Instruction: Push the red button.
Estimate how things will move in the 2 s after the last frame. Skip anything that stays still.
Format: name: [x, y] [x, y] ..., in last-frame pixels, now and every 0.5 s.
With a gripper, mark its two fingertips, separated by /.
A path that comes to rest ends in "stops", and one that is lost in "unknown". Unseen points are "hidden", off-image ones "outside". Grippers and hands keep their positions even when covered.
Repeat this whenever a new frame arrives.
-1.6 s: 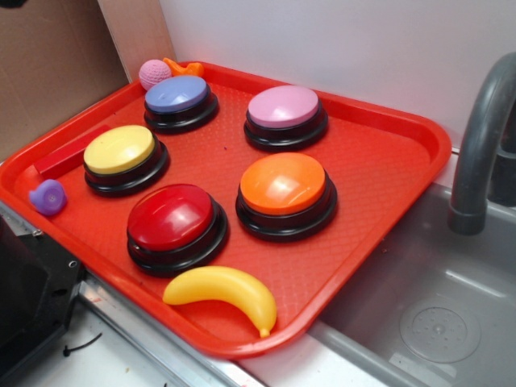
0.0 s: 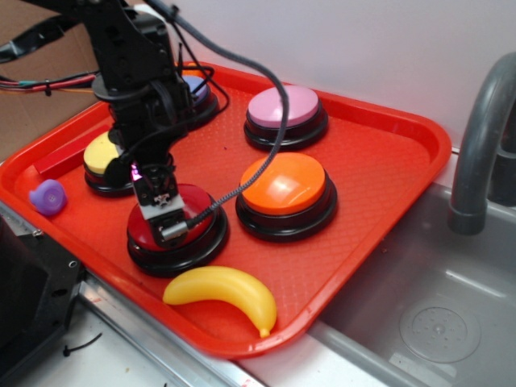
robot's right gripper: [152, 193]/[171, 239] [171, 197]/[190, 242] [160, 163]/[183, 203] [147, 126]/[173, 159] [138, 107]/[163, 140]

